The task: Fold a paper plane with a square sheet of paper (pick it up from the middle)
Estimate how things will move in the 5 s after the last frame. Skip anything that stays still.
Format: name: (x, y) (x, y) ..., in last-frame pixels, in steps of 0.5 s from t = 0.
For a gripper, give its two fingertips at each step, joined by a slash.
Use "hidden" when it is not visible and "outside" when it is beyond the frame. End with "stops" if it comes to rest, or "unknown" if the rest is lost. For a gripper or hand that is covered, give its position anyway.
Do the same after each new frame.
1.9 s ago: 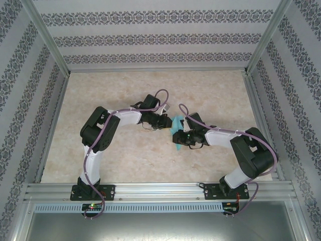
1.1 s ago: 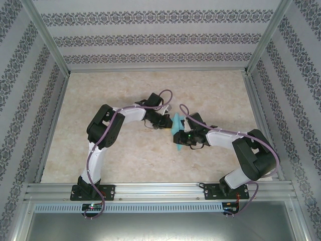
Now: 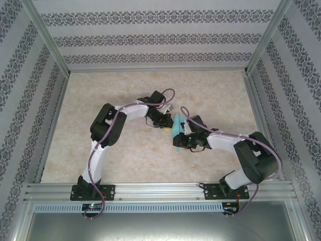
robot's right gripper: (173, 144)/(176, 144) (174, 145)/(176, 146) (174, 146)/(176, 147) (172, 147)/(175, 147) (172, 148)/(175, 148) (171, 149)/(173, 149) (173, 146)/(175, 146) (173, 150)/(176, 151) (172, 150)/(175, 150) stops

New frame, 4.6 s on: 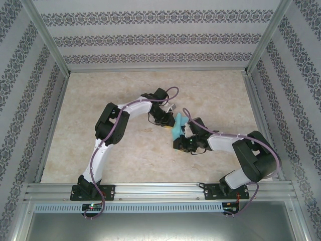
robot's left gripper: (172, 127)/(173, 127) (172, 127)/(175, 127) (170, 126)/(173, 126) (171, 126)/(171, 126) (175, 123)/(175, 123) (175, 124)/(176, 124) (170, 126)/(175, 126) (173, 128)/(175, 128) (176, 127)/(176, 127) stops
robot's right gripper: (173, 147)/(175, 148) (173, 148)/(175, 148) (173, 148)/(175, 148) (173, 148)/(175, 148) (173, 148)/(175, 148) (173, 148)/(175, 148) (173, 148)/(175, 148) (173, 148)/(176, 148) (173, 148)/(176, 148) (173, 148)/(176, 148) (182, 137)/(185, 138)

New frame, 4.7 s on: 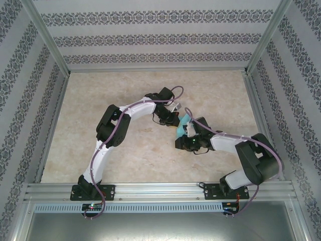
light blue folded paper: (185, 129) (186, 128) (187, 128) (187, 128) (187, 127) (188, 127) (190, 128) stops
robot's left gripper: (178, 127)/(178, 127) (178, 126)/(179, 126) (179, 125)/(180, 125) (181, 123)/(181, 123) (182, 123)/(182, 123) (182, 124)/(182, 124) (183, 124)/(184, 124) (184, 123)/(185, 123) (182, 123)/(185, 123) (180, 130)/(185, 130) (183, 134)/(188, 134)
robot's right gripper: (175, 146)/(178, 147) (187, 133)/(189, 134) (187, 126)/(189, 127) (189, 129)/(190, 130) (189, 130)/(190, 130) (189, 129)/(190, 129) (190, 119)/(191, 119) (189, 120)/(190, 120) stops

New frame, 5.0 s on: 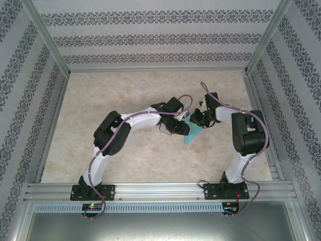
robot's left gripper: (183, 134)/(188, 134) (183, 136)/(187, 137) (182, 136)/(186, 137) (182, 137)/(184, 138) stops
robot's right gripper: (191, 121)/(192, 122) (191, 121)/(192, 122) (190, 121)/(191, 122) (190, 121)/(191, 122) (189, 120)/(190, 121) (190, 120)/(191, 121) (191, 117)/(192, 118) (195, 111)/(196, 112) (196, 109)/(196, 110) (191, 122)/(192, 123) (188, 124)/(188, 124)

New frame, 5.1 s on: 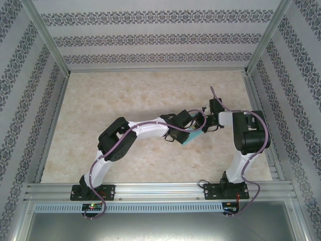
robot's left gripper: (181, 137)/(183, 139) (180, 138)/(182, 140) (180, 137)/(182, 139) (180, 137)/(182, 139) (179, 137)/(182, 139) (178, 134)/(181, 136) (190, 136)/(192, 137) (189, 136)/(191, 136) (191, 132)/(193, 132) (188, 134)/(190, 135) (186, 134)/(188, 136)
robot's right gripper: (188, 124)/(188, 124) (190, 124)/(190, 124) (190, 123)/(190, 123) (191, 120)/(191, 120) (197, 114)/(197, 114) stops

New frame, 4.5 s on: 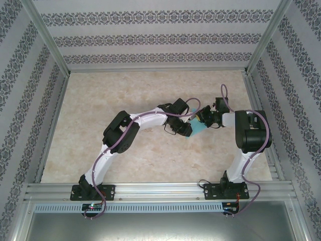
robot's left gripper: (188, 134)/(190, 135) (186, 134)/(188, 136) (185, 135)/(186, 136) (184, 136)/(186, 137) (184, 136)/(186, 137) (183, 137)/(185, 139) (183, 138)/(186, 139) (183, 136)/(187, 138) (187, 123)/(192, 127) (184, 126)/(189, 129) (187, 128)/(189, 129)
robot's right gripper: (196, 116)/(196, 116) (198, 116)/(198, 116) (200, 113)/(200, 113) (206, 106)/(206, 107) (197, 108)/(198, 110) (191, 119)/(192, 121) (201, 112)/(202, 114) (203, 109)/(207, 113) (203, 115)/(208, 120) (204, 119)/(210, 125) (204, 123)/(210, 129)

